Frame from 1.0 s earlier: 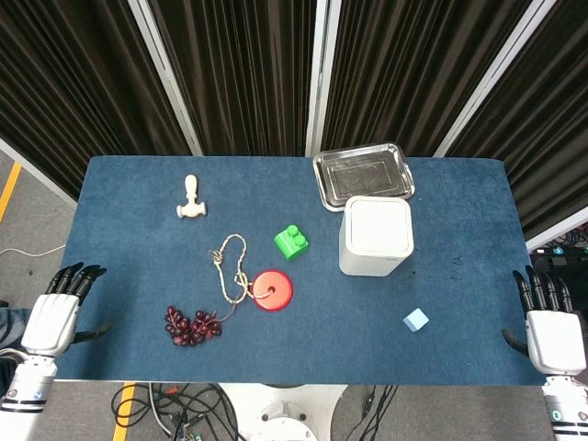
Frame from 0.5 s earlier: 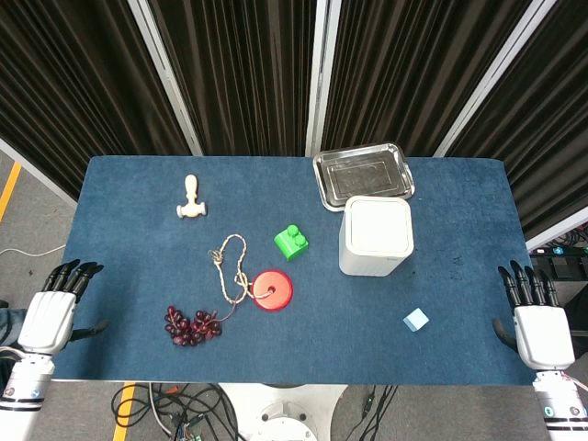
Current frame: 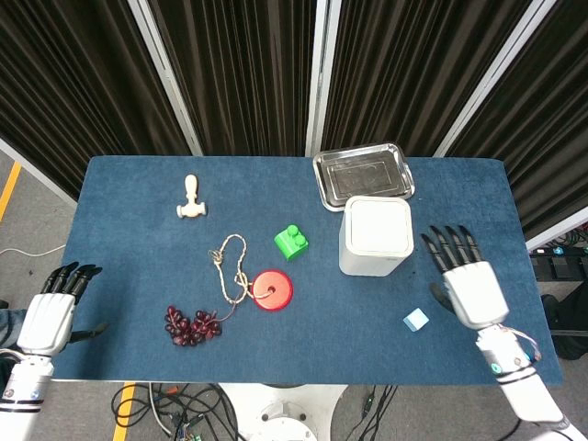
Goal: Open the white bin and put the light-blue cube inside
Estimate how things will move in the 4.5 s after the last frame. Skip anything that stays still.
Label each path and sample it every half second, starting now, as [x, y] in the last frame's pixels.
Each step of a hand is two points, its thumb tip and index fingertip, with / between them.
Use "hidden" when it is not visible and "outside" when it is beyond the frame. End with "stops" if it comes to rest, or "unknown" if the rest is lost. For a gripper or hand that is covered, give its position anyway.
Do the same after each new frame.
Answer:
light-blue cube: [416, 320] [416, 320] [416, 320] [416, 320] [416, 320] [416, 322] [414, 303] [411, 256] hidden [372, 242]
right robot hand: [432, 284]/[422, 234] [383, 282]/[365, 235] [384, 282]/[368, 235] [395, 290]/[382, 244] [430, 332]/[412, 285] [424, 335]/[409, 299] [419, 315]/[408, 290] [415, 271]/[406, 244] [392, 246]/[392, 192] [422, 261]/[429, 206]

